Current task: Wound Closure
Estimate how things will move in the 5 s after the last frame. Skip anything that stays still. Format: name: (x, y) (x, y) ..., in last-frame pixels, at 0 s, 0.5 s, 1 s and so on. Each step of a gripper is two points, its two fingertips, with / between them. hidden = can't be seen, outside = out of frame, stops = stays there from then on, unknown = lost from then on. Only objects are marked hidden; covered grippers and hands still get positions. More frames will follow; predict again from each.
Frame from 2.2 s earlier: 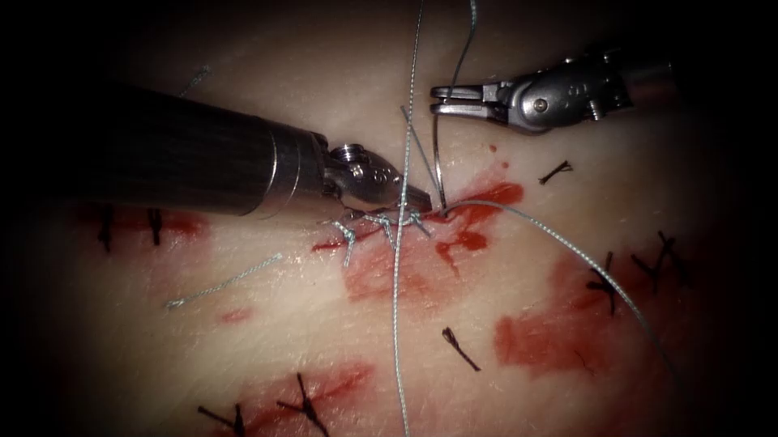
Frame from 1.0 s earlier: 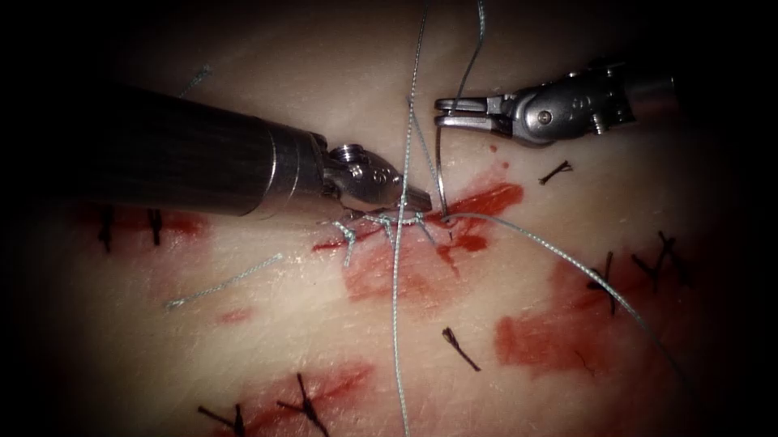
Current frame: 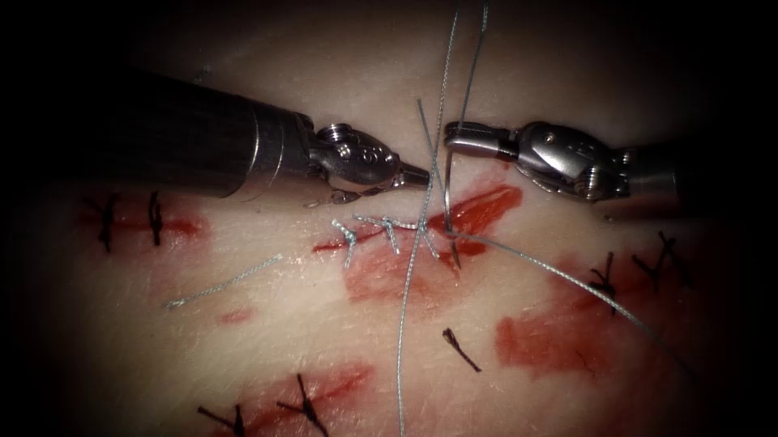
curved suture needle: (450, 197) (455, 199) (459, 201) (459, 201) (460, 192) (460, 193) (462, 200) (468, 208) (465, 177) (421, 107) hidden
long pale blue suture thread: (450, 231) (453, 222) (456, 214) (458, 209) (459, 202) (459, 202) (459, 206) (453, 214) (429, 215) (428, 228) (466, 248)
thin dark thread scrap: hidden hidden hidden hidden hidden hidden (336, 166) (336, 168) hidden (345, 161) (385, 143)
left gripper: (432, 176)/(429, 185) (410, 161)/(410, 170) (397, 150)/(398, 160) (420, 163)/(419, 176) (443, 194)/(440, 215) (459, 212)/(452, 242) (473, 227)/(466, 254) (487, 227)/(485, 236) (489, 160)/(488, 168) (432, 51)/(433, 64) outside
right gripper: (446, 129)/(445, 141) (454, 135)/(452, 146) (459, 142)/(458, 152) (459, 153)/(457, 161) (462, 148)/(459, 156) (462, 149)/(459, 156) (466, 142)/(458, 161) (480, 105)/(460, 151) (494, 53)/(474, 96) (431, 208)/(434, 218) (445, 327)/(450, 336)

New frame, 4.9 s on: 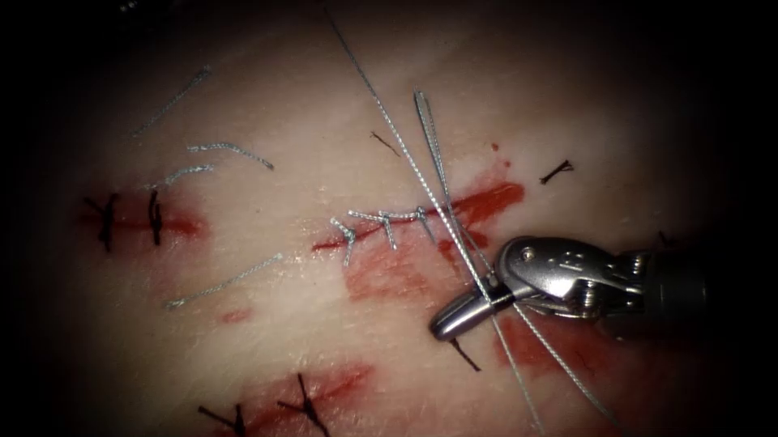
curved suture needle: hidden hidden hidden hidden hidden (320, 67) (326, 72) (330, 75) stops
long pale blue suture thread: (462, 244) (484, 262) (505, 280) (524, 291) (529, 274) (534, 258) (534, 256) (531, 258) (529, 261) (539, 266) (541, 232)
left gripper: outside outside outside outside outside (291, 34)/(289, 45) (297, 39)/(296, 50) (302, 43)/(300, 54) stops
right gripper: (432, 325)/(436, 335) (499, 332)/(504, 342) (566, 338)/(571, 349) (610, 339)/(615, 350) (561, 316)/(565, 328) (512, 292)/(514, 305) (498, 292)/(501, 306) (494, 301)/(497, 315) (490, 310)/(493, 325) (529, 304)/(530, 314) (622, 228)/(623, 237)

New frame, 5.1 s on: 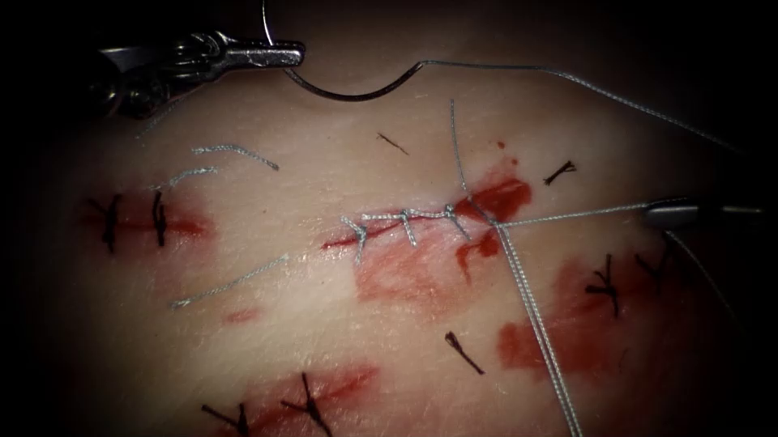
curved suture needle: (331, 79) (330, 78) (330, 77) (329, 75) (305, 46) (308, 45) (309, 45) stops
long pale blue suture thread: (541, 223) (553, 198) (566, 169) (571, 176) (565, 176) (583, 182) (583, 176) (583, 156) (583, 149) (583, 152) (577, 182)
left gripper: (304, 47)/(301, 59) (303, 47)/(301, 59) (303, 46)/(300, 58) (303, 44)/(300, 56) (282, 23)/(283, 34) (284, 22)/(286, 33) (286, 22)/(287, 33) stops
right gripper: (643, 210)/(644, 218) outside outside outside (669, 180)/(677, 222) (506, 244)/(506, 265) (456, 237)/(447, 263) (483, 207)/(469, 248) (479, 212)/(468, 239) (480, 226)/(478, 235) (530, 294)/(529, 303)

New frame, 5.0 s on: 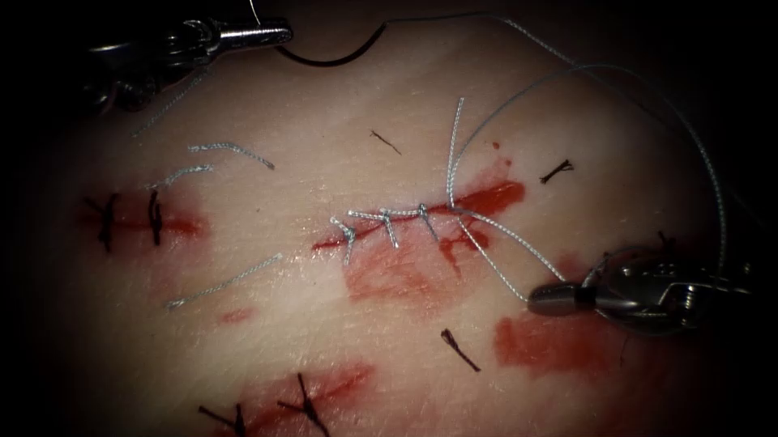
long pale blue suture thread: (577, 182) (571, 188) (577, 182) (577, 191) (572, 189) (566, 188) (565, 189) (564, 190) (562, 190) (558, 180) (558, 183)
right gripper: (530, 294)/(529, 303) (566, 300)/(566, 357) (620, 283)/(613, 337) (587, 294)/(603, 353) (549, 250)/(554, 307) (511, 207)/(506, 262) (494, 217)/(488, 259) (482, 242)/(478, 267) (479, 265)/(477, 275) (613, 270)/(612, 280) outside

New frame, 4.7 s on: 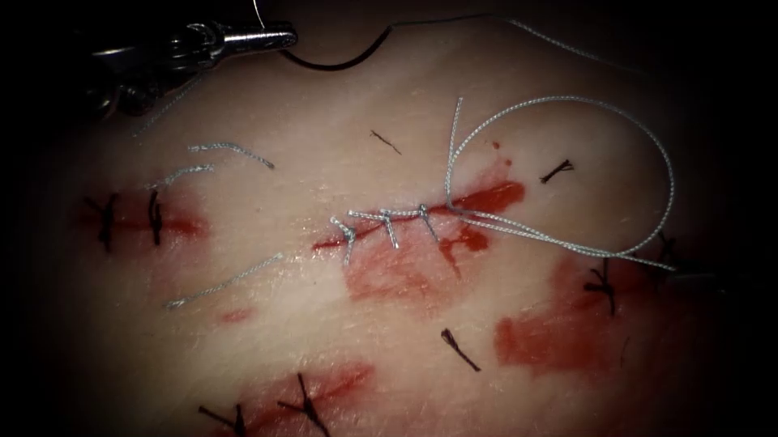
long pale blue suture thread: (556, 176) (560, 188) (560, 190) (559, 191) (559, 192) (559, 192) (559, 192) (556, 184) (553, 172) (552, 165) (557, 175)
right gripper: (666, 272)/(666, 282) outside outside (729, 158)/(729, 166) (616, 143)/(613, 162) (616, 147)/(605, 174) (611, 162)/(608, 174) (605, 136)/(603, 143) (601, 93)/(598, 101) (598, 68)/(595, 75) (625, 103)/(623, 110)

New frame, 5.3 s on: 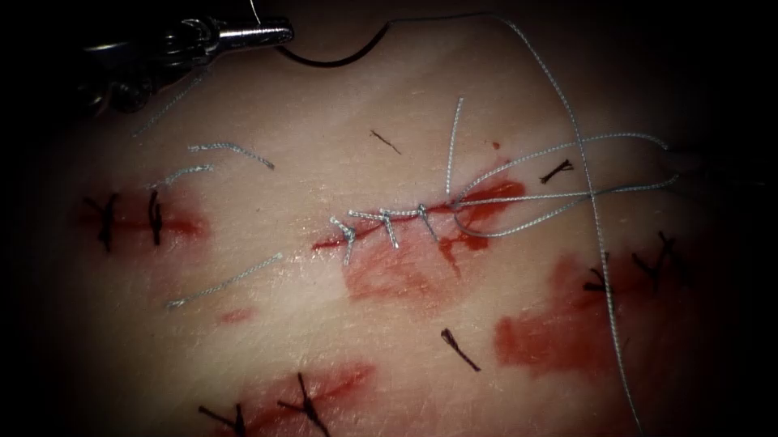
right gripper: (667, 153)/(666, 161) (656, 171)/(657, 180) (638, 183)/(639, 191) (640, 185)/(642, 193) (617, 154)/(617, 163) (554, 199)/(554, 210) (510, 200)/(506, 243) (508, 189)/(490, 241) (500, 210)/(497, 220) (529, 106)/(526, 114) (519, 112)/(517, 120)

